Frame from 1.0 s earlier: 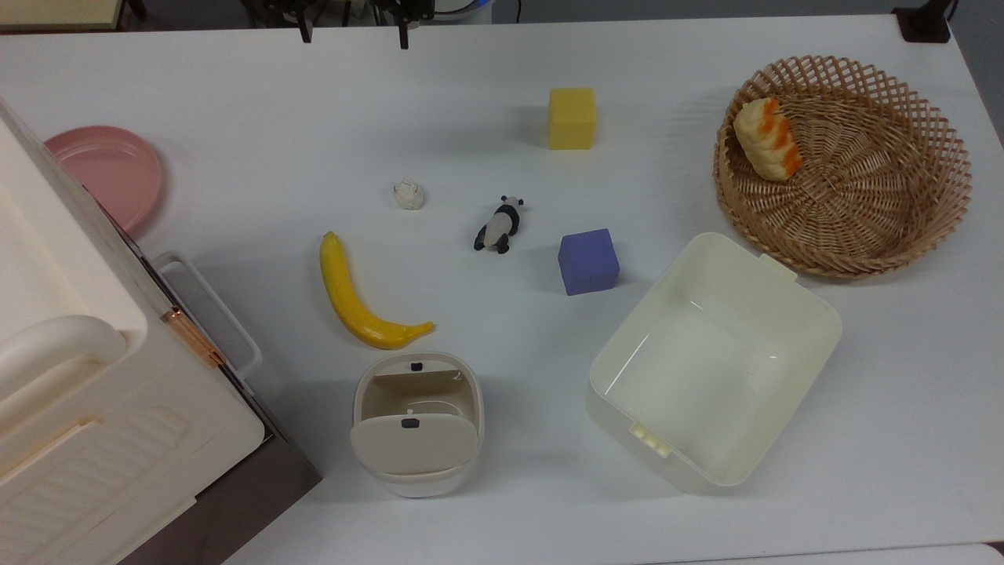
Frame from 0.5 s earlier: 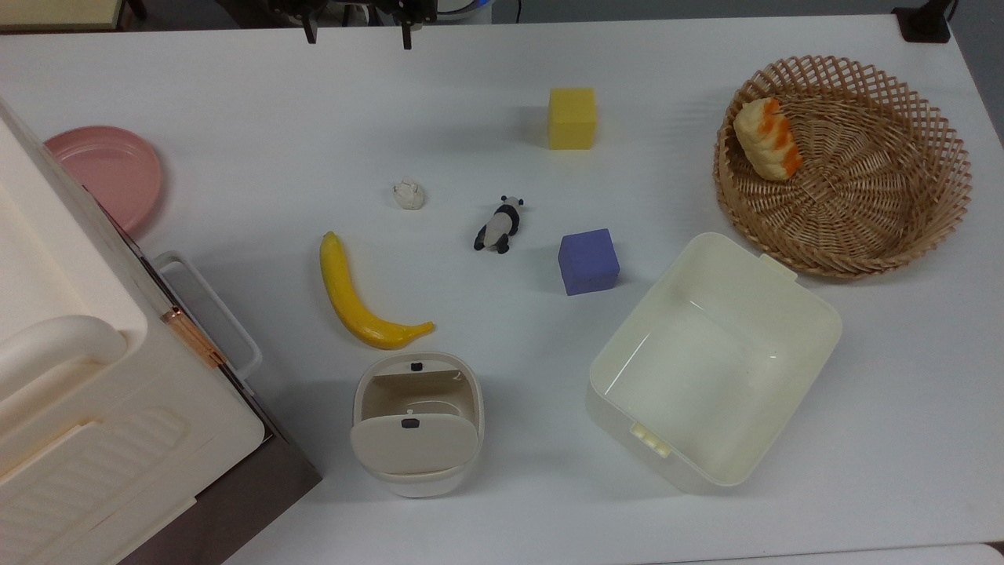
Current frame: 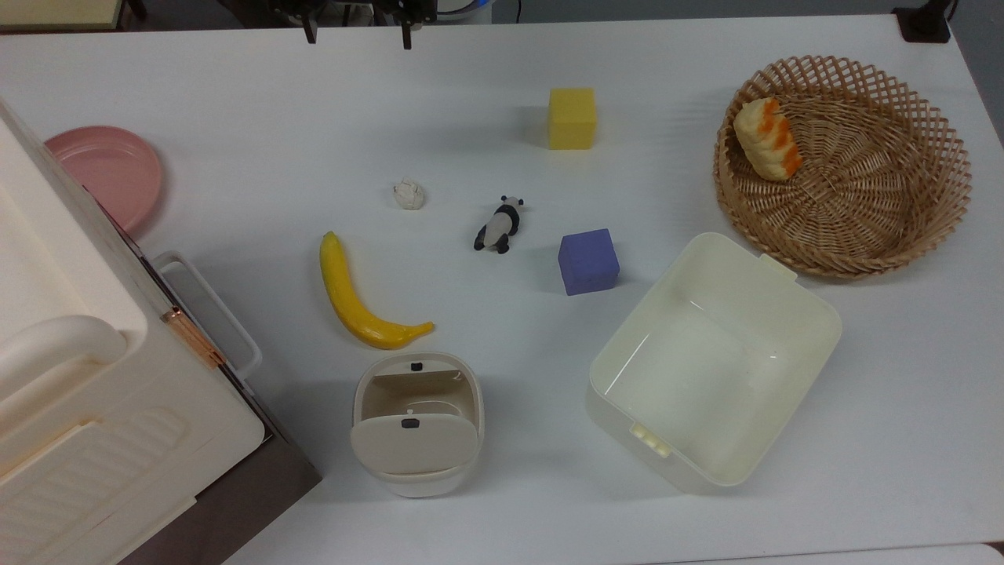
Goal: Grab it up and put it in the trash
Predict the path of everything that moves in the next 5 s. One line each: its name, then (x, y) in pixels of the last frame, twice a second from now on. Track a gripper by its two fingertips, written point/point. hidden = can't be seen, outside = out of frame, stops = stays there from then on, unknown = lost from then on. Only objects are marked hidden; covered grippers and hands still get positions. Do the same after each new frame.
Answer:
crumpled white paper ball: (409, 195) (409, 195) (409, 195) (409, 195) (409, 195) (409, 195) (409, 195) (407, 196) (402, 197) (393, 171) (403, 174)
gripper: (318, 38)/(404, 43) (318, 38)/(404, 43) (319, 41)/(405, 44) (326, 59)/(408, 60) (352, 106)/(426, 103) (374, 141)/(437, 136) (377, 173)/(427, 168) (394, 190)/(418, 187) (400, 190)/(410, 189) (385, 170)/(393, 170) (403, 154)/(411, 153)

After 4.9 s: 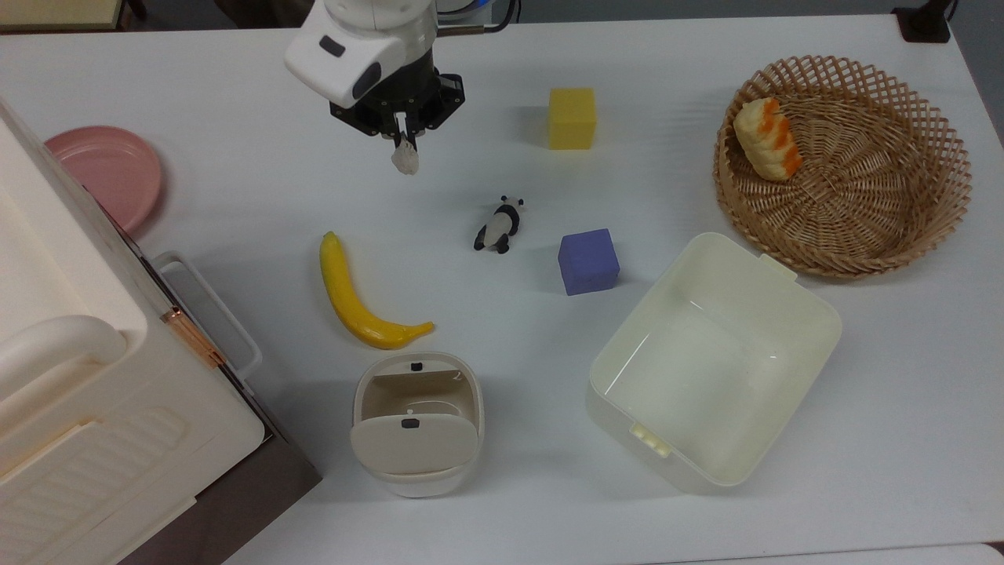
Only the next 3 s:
crumpled white paper ball: (405, 155) (399, 248) (393, 344) (420, 397) (439, 405) stops
gripper: (401, 145)/(409, 144) (395, 242)/(404, 241) (385, 340)/(397, 341) (378, 370)/(436, 375) (359, 281)/(447, 296) (370, 84)/(458, 102) (361, 64)/(448, 75)

